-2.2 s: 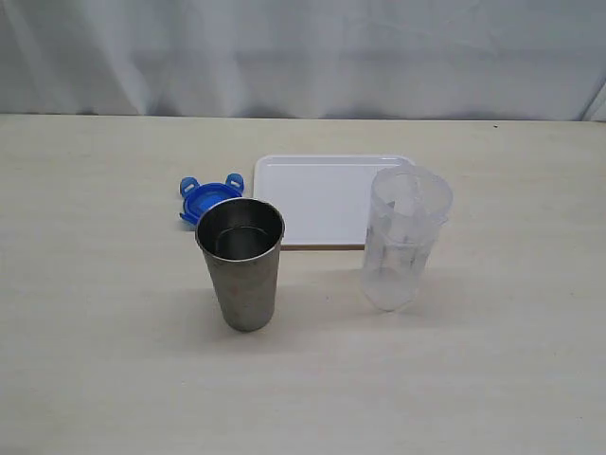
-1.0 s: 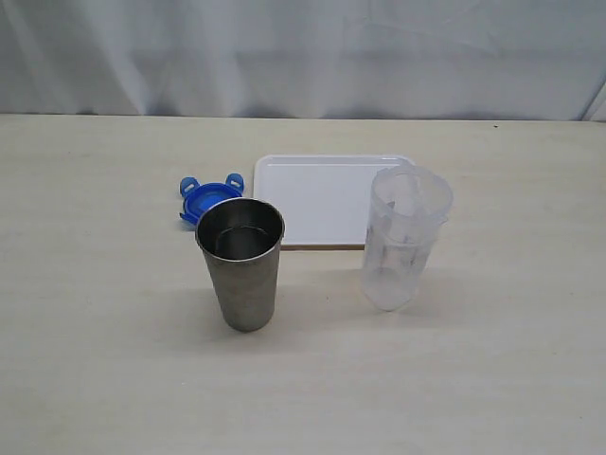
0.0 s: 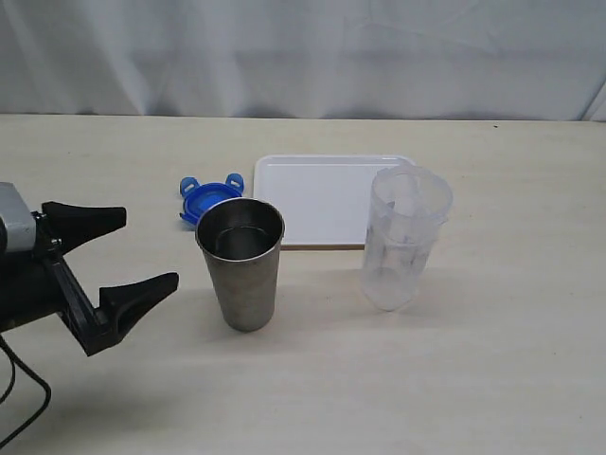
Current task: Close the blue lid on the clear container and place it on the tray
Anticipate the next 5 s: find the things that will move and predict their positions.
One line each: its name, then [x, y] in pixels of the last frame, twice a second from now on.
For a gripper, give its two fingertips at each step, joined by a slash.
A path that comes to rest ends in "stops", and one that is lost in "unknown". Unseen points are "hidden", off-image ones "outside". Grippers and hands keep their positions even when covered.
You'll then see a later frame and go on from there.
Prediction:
stainless steel cup: [241, 263] [241, 263] [241, 263] [243, 263] [245, 263] [249, 263] [252, 263] [249, 251] [259, 183] [298, 124] [343, 100]
robot's left gripper: [129, 217]/[177, 279] [199, 233]/[234, 298] [250, 234]/[281, 301] [259, 234]/[290, 301] [261, 228]/[292, 296] [261, 228]/[292, 296] [265, 234]/[289, 286] [262, 229]/[287, 280] [267, 154]/[299, 198] [295, 90]/[330, 131] [345, 70]/[380, 119]

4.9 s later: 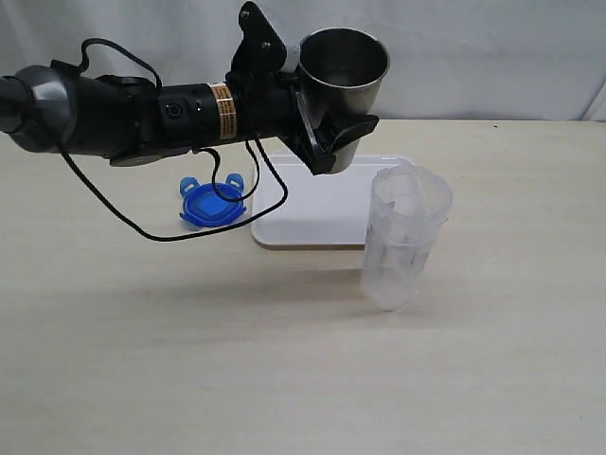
stainless steel cup: [340, 98] [354, 110] [355, 125] [356, 122] [359, 113] [367, 109] [372, 111] [372, 112] [373, 113] stops
robot's left gripper: [343, 71]/[377, 119] [355, 85]/[389, 135] [355, 99]/[384, 152] [357, 97]/[382, 154] [361, 81]/[384, 142] [365, 82]/[385, 145] [373, 83]/[390, 149] [374, 82]/[388, 150] [376, 82]/[387, 150] [374, 84]/[382, 152] [373, 85]/[378, 153]

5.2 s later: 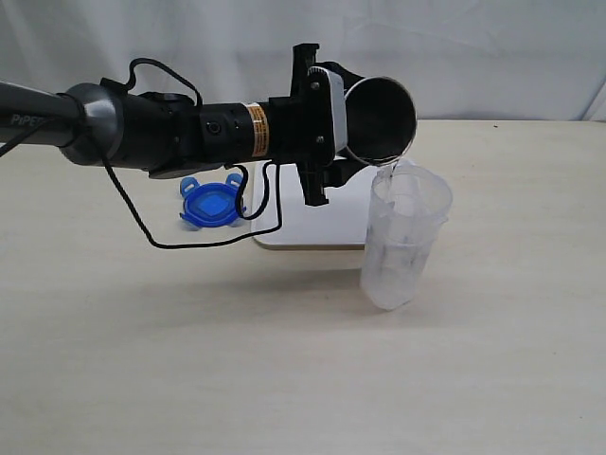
stainless steel cup: [372, 118] [372, 119] [372, 120] [372, 120] [371, 117] [337, 107] [243, 77] [170, 86] [145, 112] [138, 117] [137, 110]
robot's left gripper: [374, 85]/[377, 153] [375, 84]/[376, 153] [375, 84]/[376, 153] [376, 84]/[375, 153] [372, 85]/[379, 153] [343, 86]/[376, 136] [232, 54]/[277, 68] [153, 53]/[197, 70] [132, 97]/[174, 108] [130, 100]/[172, 114] [127, 93]/[170, 103]

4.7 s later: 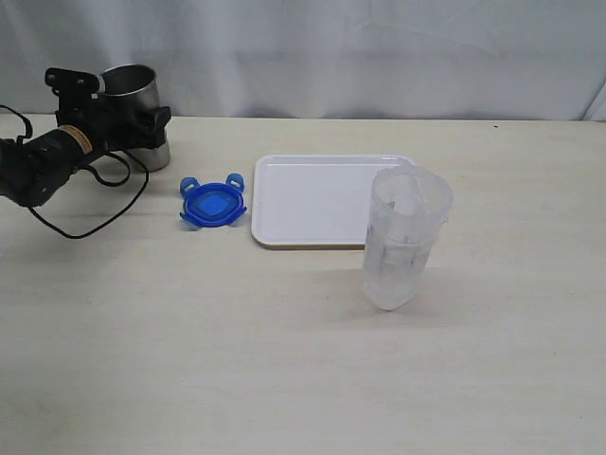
stainless steel cup: [137, 117] [136, 105] [138, 113] [144, 115] [150, 117] [153, 118] [149, 118] stops
robot's left gripper: [127, 101]/[170, 110] [125, 86]/[168, 96] [128, 95]/[171, 106] [130, 95]/[172, 107] [147, 101]/[186, 115] [150, 102]/[188, 116] [149, 102]/[188, 119] [134, 95]/[179, 113] [137, 99]/[181, 116] [118, 126]/[162, 140] [99, 119]/[132, 131]

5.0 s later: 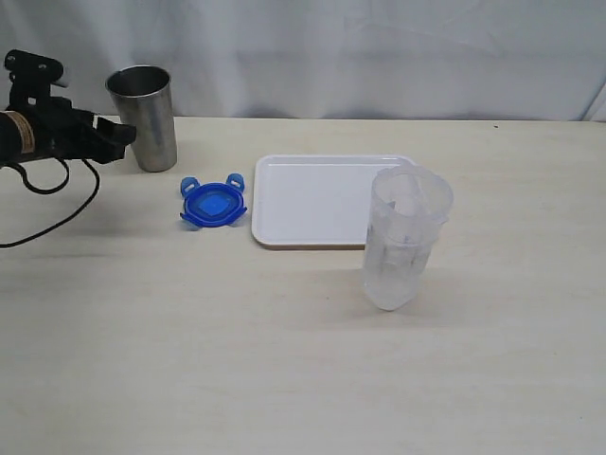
blue lid: [213, 203] [213, 203] [213, 203] [213, 203] [213, 203] [213, 203] [213, 203] [213, 203] [208, 195] [221, 189] [242, 148]
robot's left gripper: [98, 118]/[139, 133] [110, 154]/[110, 154] [91, 171]/[91, 171] [155, 182]/[178, 191] [164, 200]/[171, 238] [181, 201]/[170, 241] [196, 207]/[187, 237] [191, 207]/[181, 236] [192, 213]/[187, 229] [191, 210]/[191, 212] [213, 146]/[214, 149]

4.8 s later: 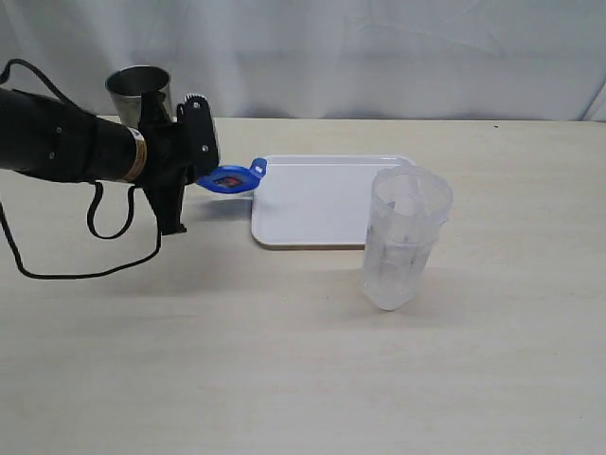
blue lid: [229, 177] [268, 90] [348, 17] [421, 92] [452, 107] [482, 121] [498, 139] [493, 162] [510, 162] [542, 147] [529, 146]
robot's left gripper: [205, 170]/[205, 173] [232, 92]/[234, 94] [303, 30]/[305, 31] [400, 103]/[402, 103] [490, 164]/[493, 164] [530, 144]/[533, 144] [504, 143]/[506, 143] [495, 175]/[498, 175] [509, 189]/[512, 189] [487, 224]/[489, 225] [507, 152]/[508, 156]

